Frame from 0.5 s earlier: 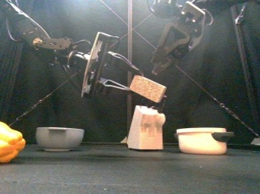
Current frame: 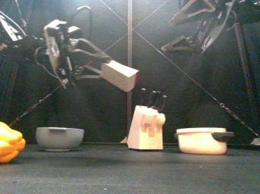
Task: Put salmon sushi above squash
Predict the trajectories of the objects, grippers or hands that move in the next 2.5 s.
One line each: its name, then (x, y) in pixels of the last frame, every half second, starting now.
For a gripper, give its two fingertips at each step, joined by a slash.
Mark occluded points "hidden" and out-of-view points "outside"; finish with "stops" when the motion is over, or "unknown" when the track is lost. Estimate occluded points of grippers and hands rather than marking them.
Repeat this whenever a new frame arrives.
salmon sushi toy: (120, 75) (78, 110) (63, 130) (55, 139) (46, 144) (42, 146)
left gripper: (110, 61)/(104, 77) (69, 100)/(70, 98) (52, 120)/(57, 113) (37, 139)/(47, 129) (27, 145)/(40, 136) (25, 145)/(41, 137)
right gripper: (170, 23)/(162, 49) (177, 22)/(165, 51) (179, 23)/(166, 52) (178, 25)/(165, 54) (177, 28)/(165, 56) (177, 28)/(165, 56)

